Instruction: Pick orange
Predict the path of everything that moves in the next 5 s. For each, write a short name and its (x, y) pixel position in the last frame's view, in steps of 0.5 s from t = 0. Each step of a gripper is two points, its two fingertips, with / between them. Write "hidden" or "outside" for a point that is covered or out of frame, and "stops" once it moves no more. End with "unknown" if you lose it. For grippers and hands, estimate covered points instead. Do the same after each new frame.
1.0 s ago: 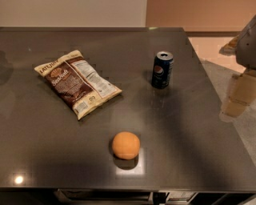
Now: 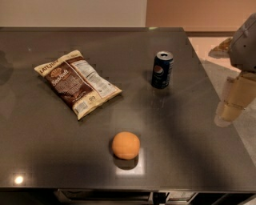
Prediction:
orange: (126, 146) (126, 146) (126, 146) (126, 146) (126, 146) (126, 146) (126, 146) (126, 145) (125, 143) (126, 137) (126, 126)
robot gripper: (220, 124)/(210, 54) (207, 136)/(190, 63) (190, 150)/(170, 75) (168, 163)/(148, 89) (158, 172)/(138, 99) (151, 177)/(132, 106) (144, 178)/(127, 110) (137, 173)/(124, 116) (130, 158)/(124, 129) (132, 151)/(124, 121) (132, 141)/(123, 110)

